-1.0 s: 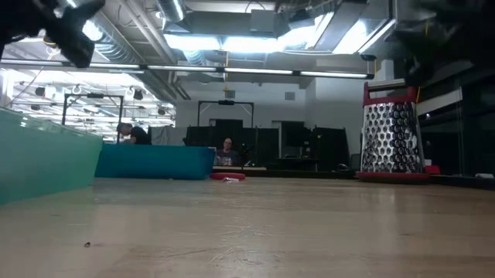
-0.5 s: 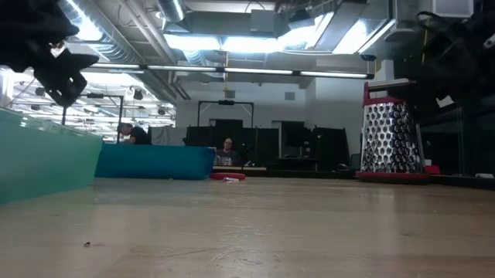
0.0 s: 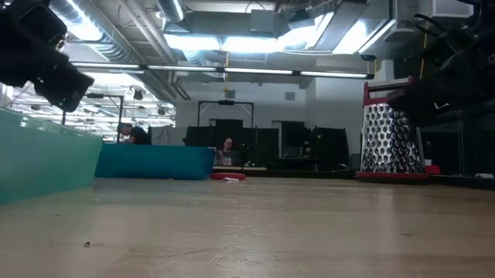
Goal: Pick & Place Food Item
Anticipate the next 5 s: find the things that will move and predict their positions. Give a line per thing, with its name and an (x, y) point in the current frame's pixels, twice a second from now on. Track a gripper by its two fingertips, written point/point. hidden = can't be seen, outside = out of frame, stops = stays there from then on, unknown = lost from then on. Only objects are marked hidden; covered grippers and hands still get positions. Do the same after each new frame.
robot's left gripper: (92, 83)/(68, 63) (82, 114)/(53, 102) (89, 68)/(62, 47) (112, 51)/(96, 30) (113, 52)/(97, 30) (113, 52)/(97, 30) (69, 28)/outside (82, 37)/(47, 12) stops
robot's right gripper: (403, 91)/(388, 104) (403, 94)/(388, 106) (405, 87)/(389, 99) (410, 48)/(392, 65) stops

